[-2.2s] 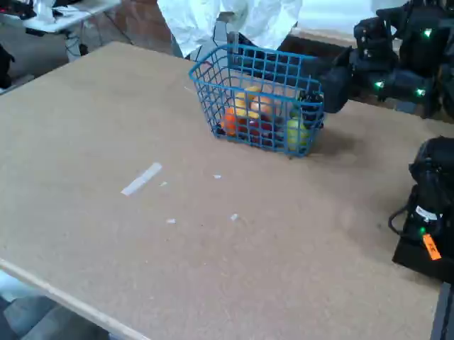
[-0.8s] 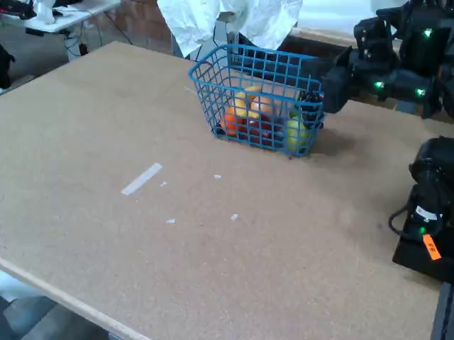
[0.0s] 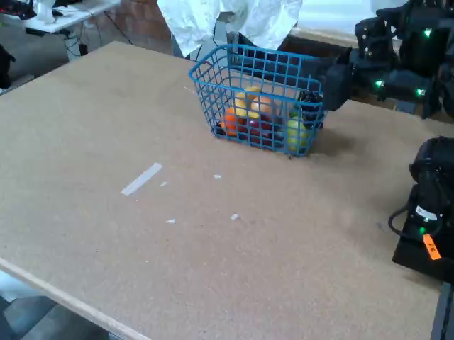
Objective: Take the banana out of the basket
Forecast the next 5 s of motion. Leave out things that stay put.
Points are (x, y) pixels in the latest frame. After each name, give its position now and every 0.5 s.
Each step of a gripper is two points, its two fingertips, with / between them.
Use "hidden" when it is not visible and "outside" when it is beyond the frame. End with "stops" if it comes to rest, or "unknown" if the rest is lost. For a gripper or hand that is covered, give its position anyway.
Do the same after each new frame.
gripper: (301, 63)/(301, 63) (306, 46)/(306, 46) outside outside outside outside (250, 28)/(283, 29) (233, 58)/(263, 56) (226, 56)/(255, 54) (231, 80)/(261, 81) (220, 73)/(250, 75)

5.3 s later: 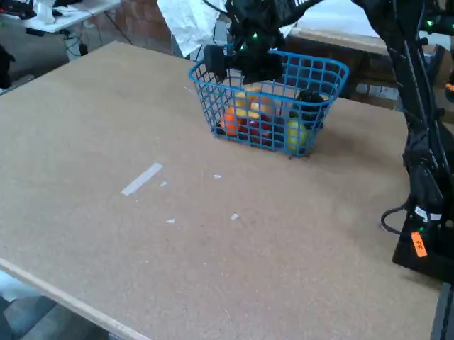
yellow banana: (245, 103) (245, 103) (245, 103) (245, 103) (246, 100) (246, 92) (248, 61) (250, 35) (235, 8) (214, 10) (194, 34)
gripper: (217, 81)/(246, 83) (221, 84)/(250, 87) (225, 102)/(254, 103) (227, 103)/(250, 103) (230, 102)/(246, 102) (229, 95)/(245, 95) (231, 58)/(246, 59) (230, 31)/(246, 32) (208, 3)/(224, 1) (185, 5)/(199, 0) (175, 37)/(187, 28)

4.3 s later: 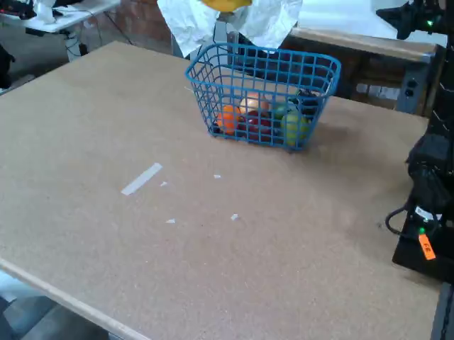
yellow banana: (223, 1) (202, 24) (200, 56) (225, 101) (246, 130) (255, 144) (251, 159) (242, 167) (238, 179) (236, 185) (235, 185)
gripper: outside (175, 27)/(188, 20) (183, 62)/(194, 52) (211, 113)/(222, 104) (230, 136)/(243, 128) (240, 152)/(253, 145) (235, 166)/(247, 159) (227, 176)/(238, 168) (222, 179)/(233, 172) (219, 180)/(233, 170) (212, 173)/(227, 163)

